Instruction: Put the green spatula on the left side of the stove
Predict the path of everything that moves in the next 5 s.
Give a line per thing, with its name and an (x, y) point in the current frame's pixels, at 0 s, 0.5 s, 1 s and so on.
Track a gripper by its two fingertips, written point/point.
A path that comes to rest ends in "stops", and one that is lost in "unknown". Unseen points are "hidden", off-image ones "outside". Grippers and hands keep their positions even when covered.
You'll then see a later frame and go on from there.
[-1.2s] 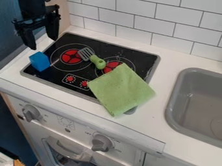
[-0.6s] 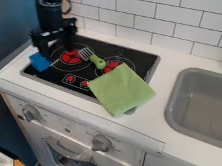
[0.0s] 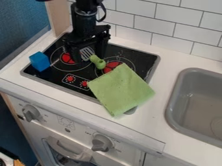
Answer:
green-handled spatula: (92, 58) (91, 58) (88, 57) (86, 56) (64, 60) (37, 65) (27, 68) (40, 66) (53, 62) (66, 55) (71, 54)
blue cube: (40, 61) (40, 61) (40, 61) (40, 61) (40, 61) (40, 61) (43, 60) (49, 56) (57, 51) (68, 43) hidden
black robot gripper: (78, 64)/(101, 59) (88, 68)/(107, 62) (88, 69)/(104, 64) (88, 70)/(100, 66) (67, 73)/(80, 69) (42, 77)/(56, 73) (31, 78)/(47, 74) (44, 75)/(59, 70) (58, 70)/(71, 65) (71, 63)/(82, 58) (76, 63)/(87, 57)

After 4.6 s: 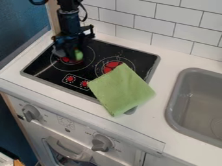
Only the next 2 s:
green-handled spatula: (68, 53) (71, 54) (70, 58) (68, 59) (68, 59)
blue cube: (70, 41) hidden hidden (75, 38) (75, 38)
black robot gripper: (73, 61)/(84, 56) (76, 63)/(88, 58) (75, 69)/(88, 63) (67, 66)/(86, 61) (61, 60)/(82, 53)

